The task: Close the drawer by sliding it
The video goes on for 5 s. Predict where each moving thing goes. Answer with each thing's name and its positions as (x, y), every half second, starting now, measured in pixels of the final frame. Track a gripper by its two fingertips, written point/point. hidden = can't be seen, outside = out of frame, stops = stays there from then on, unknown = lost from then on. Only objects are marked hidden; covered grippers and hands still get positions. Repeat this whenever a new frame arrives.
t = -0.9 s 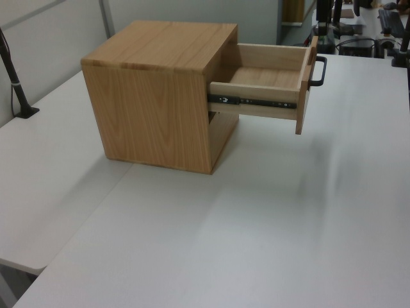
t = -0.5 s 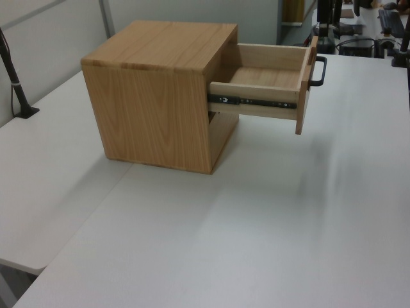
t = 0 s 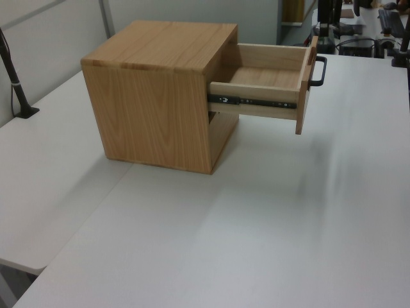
wooden drawer with black handle: (265, 82) (265, 82) (265, 82) (265, 82) (265, 82) (265, 82) (244, 80) (216, 77) (192, 75) (183, 74) (183, 74)
gripper: (329, 24)/(324, 36) (346, 31)/(346, 39) (348, 51)/(348, 51) (326, 65)/(326, 65) (327, 61)/(327, 61) (341, 71)/(341, 71) (311, 73)/(311, 73) (274, 78)/(274, 78) (245, 78)/(245, 78) (233, 78)/(233, 78) (282, 63)/(278, 68)

